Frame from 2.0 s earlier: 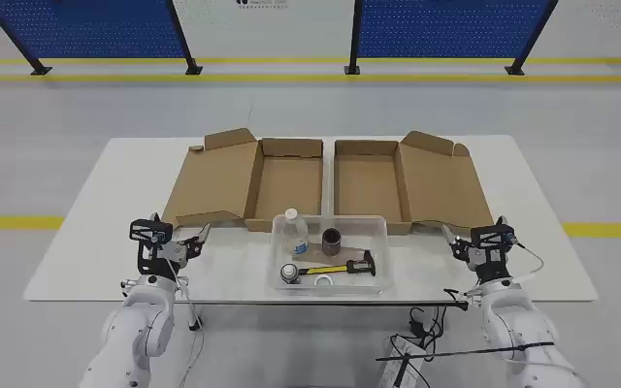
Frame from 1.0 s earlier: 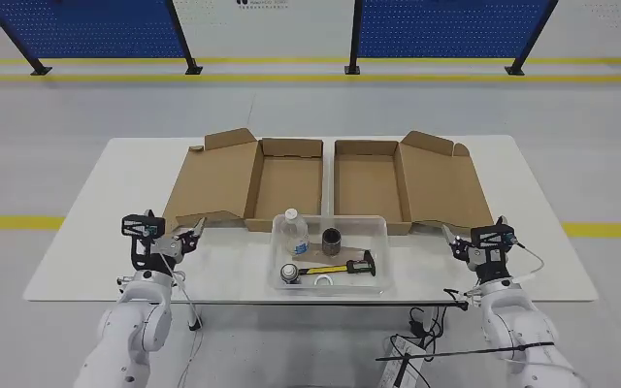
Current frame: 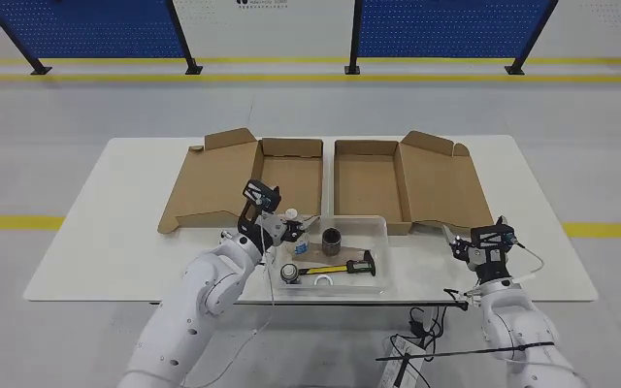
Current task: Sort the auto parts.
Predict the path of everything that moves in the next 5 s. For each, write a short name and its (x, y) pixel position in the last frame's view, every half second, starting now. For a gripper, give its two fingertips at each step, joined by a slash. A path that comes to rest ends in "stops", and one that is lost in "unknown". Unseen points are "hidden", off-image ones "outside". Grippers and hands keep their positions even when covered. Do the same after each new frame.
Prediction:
clear plastic bottle with white cap: (296, 233) (296, 233) (296, 233) (296, 232) (296, 232) (299, 225) (301, 218) (301, 212) (302, 233) (306, 245) (317, 228)
robot's left gripper: (278, 191)/(322, 226) (279, 197)/(322, 229) (284, 208)/(326, 241) (287, 216)/(328, 250) (282, 216)/(324, 246) (292, 219)/(314, 231) (296, 207)/(317, 219) (299, 200)/(320, 219) (301, 227)/(317, 253) (308, 231)/(322, 258) (317, 211)/(333, 234)

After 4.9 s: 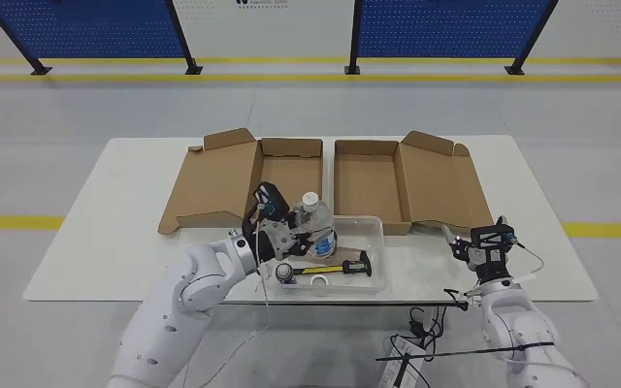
clear plastic bottle with white cap: (317, 228) (317, 226) (304, 208) (291, 190) (280, 177) (278, 184) (277, 191) (275, 194) (273, 199) stops
robot's left gripper: (317, 213)/(332, 236) (317, 211)/(333, 235) (302, 193)/(319, 214) (283, 168)/(304, 184) (274, 167)/(296, 177) (271, 176)/(292, 185) (271, 185)/(291, 194) (269, 188)/(290, 197) (255, 186)/(299, 207) (262, 169)/(309, 197) (308, 202)/(344, 248)

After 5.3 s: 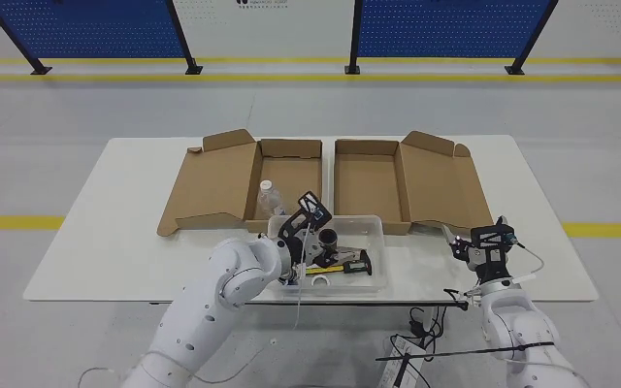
robot's left gripper: (322, 219)/(355, 264) (320, 221)/(356, 260) (317, 221)/(358, 253) (297, 235)/(346, 245) (298, 236)/(346, 246) (294, 235)/(342, 234) (291, 238)/(338, 233) (295, 240)/(332, 236) (301, 241)/(334, 238) (309, 244)/(335, 241) (322, 245)/(327, 244)

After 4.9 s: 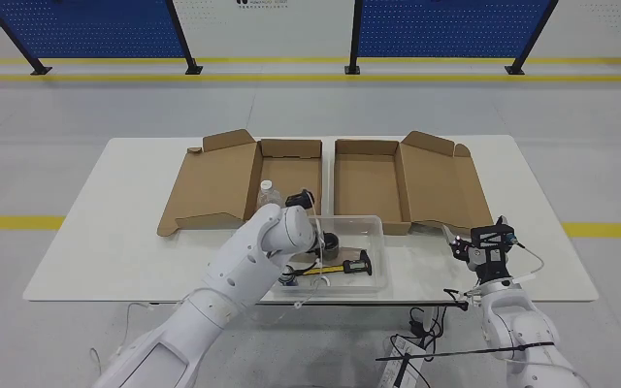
dark metal cylindrical sleeve: (329, 246) (339, 254) (349, 263) (359, 271) (356, 276) (351, 256) (338, 217) (322, 194) (314, 189) (311, 197) (309, 203)
robot's left gripper: (320, 245)/(329, 243) (324, 240)/(327, 239) (333, 242)/(336, 241) (350, 267)/(351, 266) (349, 274)/(350, 274) (340, 255)/(343, 255) (333, 214)/(336, 213) (320, 187)/(323, 186) (305, 188)/(308, 187) (304, 197)/(307, 196) (302, 203)/(306, 203)

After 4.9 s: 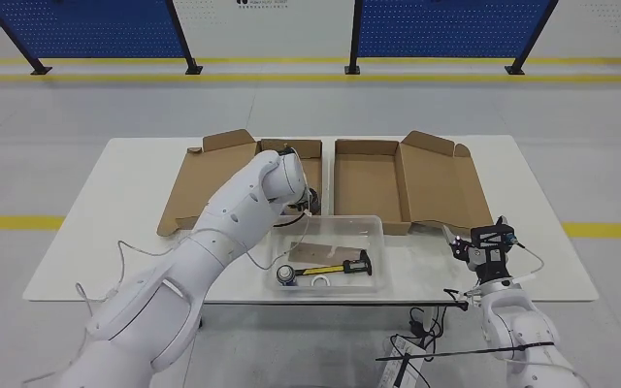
dark metal cylindrical sleeve: (310, 202) (308, 208) (305, 213) stops
robot's left gripper: (303, 201)/(306, 200) (302, 208)/(305, 207) (284, 206)/(325, 199) (297, 182)/(348, 183) (298, 176)/(353, 195) (292, 231)/(338, 270) (284, 234)/(321, 276) (284, 233)/(321, 275) (281, 223)/(307, 277) (276, 238)/(295, 294) (276, 244)/(289, 288)

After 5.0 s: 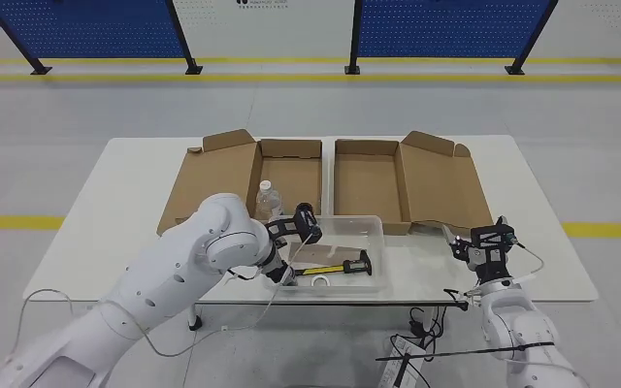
small blue spray can: (286, 275) (286, 275) (286, 275) (287, 275) (287, 275) (288, 275) (288, 275) (294, 275) (304, 274) stops
robot's left gripper: (276, 244)/(289, 288) (278, 249)/(289, 286) (280, 252)/(289, 286) (281, 255)/(290, 289) (282, 258)/(291, 291) (283, 260)/(291, 292) (285, 267)/(290, 286) (289, 259)/(294, 279) (298, 248)/(302, 270) (311, 260)/(312, 284) (305, 262)/(304, 287)

